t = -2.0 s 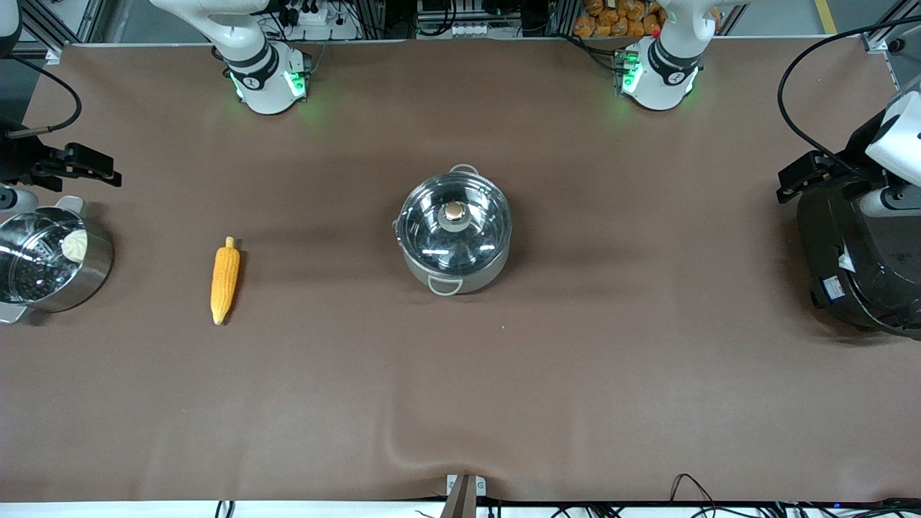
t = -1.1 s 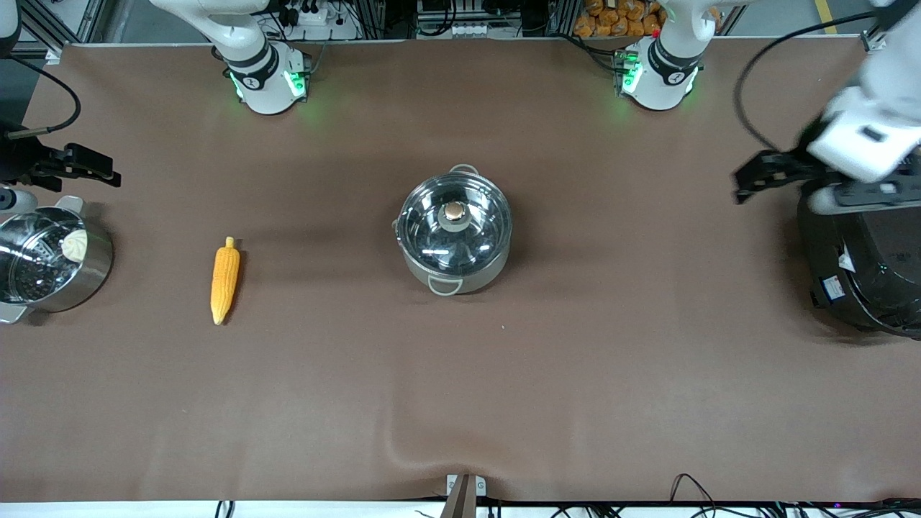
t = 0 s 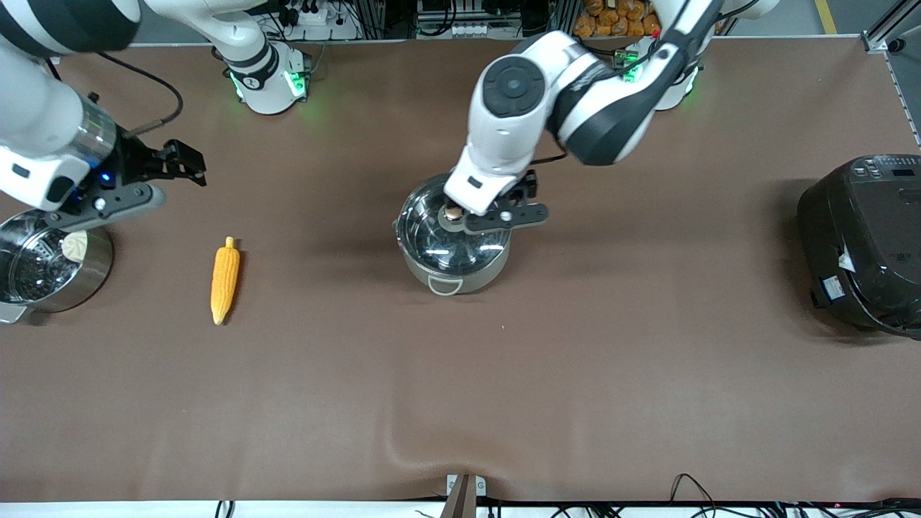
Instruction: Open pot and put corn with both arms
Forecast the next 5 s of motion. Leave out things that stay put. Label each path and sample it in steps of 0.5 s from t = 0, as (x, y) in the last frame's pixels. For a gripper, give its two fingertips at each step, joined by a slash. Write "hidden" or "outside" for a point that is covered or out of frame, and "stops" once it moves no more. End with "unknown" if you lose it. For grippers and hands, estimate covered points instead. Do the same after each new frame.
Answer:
glass pot lid: (455, 222) (455, 222) (455, 222) (455, 222) (455, 222) (460, 220) (549, 226) (649, 236) (677, 251) (670, 262) (670, 265)
yellow corn cob: (224, 281) (224, 281) (224, 281) (224, 281) (219, 281) (219, 281) (217, 282) (226, 279) (269, 266) (360, 246) (427, 223)
robot's left gripper: (463, 210)/(510, 203) (439, 213)/(483, 205) (433, 216)/(475, 209) (438, 218)/(469, 213) (441, 218)/(463, 214) (443, 215)/(466, 211) (533, 214)/(560, 207) (654, 222)/(682, 218) (676, 248)/(700, 244) (666, 259)/(688, 254) (668, 261)/(689, 257)
robot's right gripper: (147, 199)/(201, 182) (162, 224)/(212, 210) (168, 263)/(208, 258) (189, 271)/(227, 265) (197, 272)/(232, 266) (201, 270)/(236, 264) (212, 272)/(228, 269) (217, 275)/(232, 268) (260, 255)/(262, 254) (354, 233)/(355, 232) (413, 220)/(414, 218)

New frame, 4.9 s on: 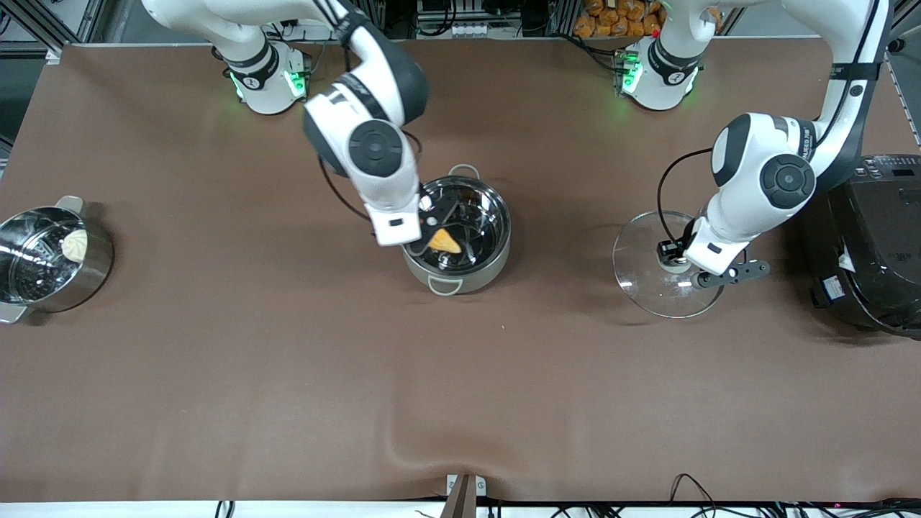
yellow corn cob: (420, 226) (447, 212) (458, 220) (457, 230) stops
robot's left gripper: (665, 260)/(687, 256) (676, 260)/(696, 256) (671, 260)/(691, 256) (660, 258)/(679, 254) (654, 256)/(673, 252) (647, 258)/(678, 253) (655, 262)/(694, 255) (685, 247)/(730, 240) (714, 232)/(765, 222) (753, 222)/(807, 211) (776, 211)/(833, 198)
robot's right gripper: (401, 223)/(402, 221) (443, 204)/(444, 203) (444, 220)/(445, 219) (445, 229)/(445, 228) (434, 235)/(444, 224) (424, 242)/(450, 215) (415, 240)/(443, 213) (389, 243)/(424, 217) (239, 288)/(284, 266) (104, 230)/(153, 211) (74, 191)/(127, 176)

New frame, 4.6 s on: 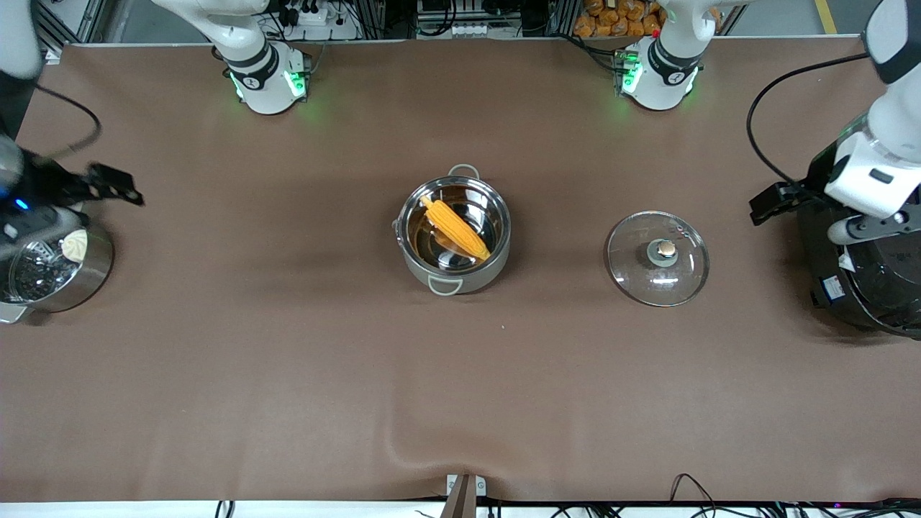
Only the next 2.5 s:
robot's left gripper: (757, 221)/(812, 209) (777, 211)/(834, 198) (787, 209)/(845, 195) (808, 203)/(866, 187) (812, 189)/(873, 174) (794, 181)/(858, 174)
robot's right gripper: (91, 220)/(141, 201) (78, 190)/(130, 176) (59, 181)/(116, 171) (52, 184)/(111, 174) (44, 176)/(104, 167) (38, 169)/(100, 159)

